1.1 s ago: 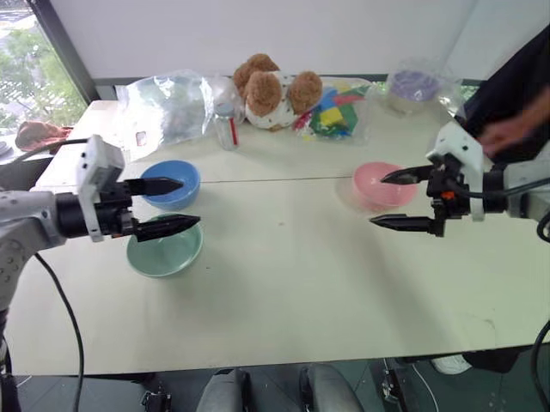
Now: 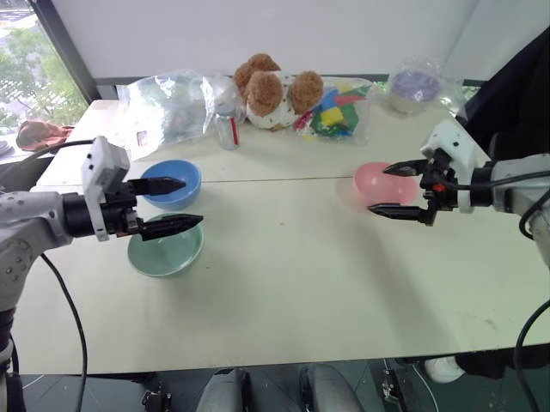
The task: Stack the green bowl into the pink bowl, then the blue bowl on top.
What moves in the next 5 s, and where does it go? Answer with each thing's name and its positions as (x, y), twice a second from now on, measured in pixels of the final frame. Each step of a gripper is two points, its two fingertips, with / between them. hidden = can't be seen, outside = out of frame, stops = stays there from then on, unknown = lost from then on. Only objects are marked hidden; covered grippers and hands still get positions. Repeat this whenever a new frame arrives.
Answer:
pink bowl: (384, 186) (382, 185) (348, 183) (318, 191) (306, 207) (294, 223) (294, 226) (295, 226) (292, 226) (295, 226) (300, 227)
green bowl: (164, 245) (164, 245) (164, 245) (164, 245) (164, 245) (164, 245) (203, 221) (266, 208) (292, 216) (296, 222) (300, 222)
blue bowl: (168, 185) (168, 185) (168, 185) (168, 185) (168, 185) (168, 185) (172, 184) (172, 184) (168, 185) (172, 184) (179, 181)
left gripper: (187, 184)/(204, 217) (195, 183)/(212, 218) (192, 182)/(210, 217) (186, 196)/(201, 230) (180, 223)/(190, 255) (173, 250)/(179, 280) (199, 236)/(209, 254) (254, 221)/(263, 239) (289, 187)/(284, 219) (242, 173)/(242, 210) (174, 185)/(187, 211)
right gripper: (382, 172)/(366, 208) (372, 187)/(359, 208) (346, 197)/(333, 211) (329, 195)/(316, 215) (325, 192)/(317, 222) (321, 189)/(317, 229) (336, 186)/(329, 227) (363, 196)/(351, 236) (375, 202)/(359, 241) (362, 198)/(347, 238) (344, 194)/(333, 236)

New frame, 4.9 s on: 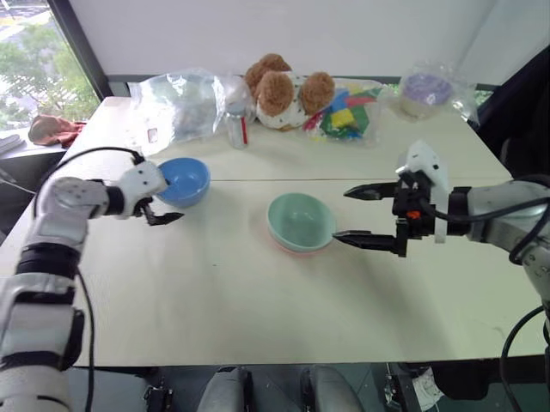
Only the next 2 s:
green bowl: (302, 222) (296, 221) (296, 221) (293, 225) (290, 221)
blue bowl: (180, 182) (179, 176) (305, 176) (291, 219) (288, 213)
left gripper: (171, 184)/(185, 215) (184, 189)/(196, 199) (288, 188)/(297, 209) (286, 230)/(274, 249) (284, 152)/(278, 196)
right gripper: (343, 194)/(332, 235) (350, 197)/(337, 237) (368, 197)/(351, 236) (377, 200)/(357, 239) (376, 202)/(358, 240)

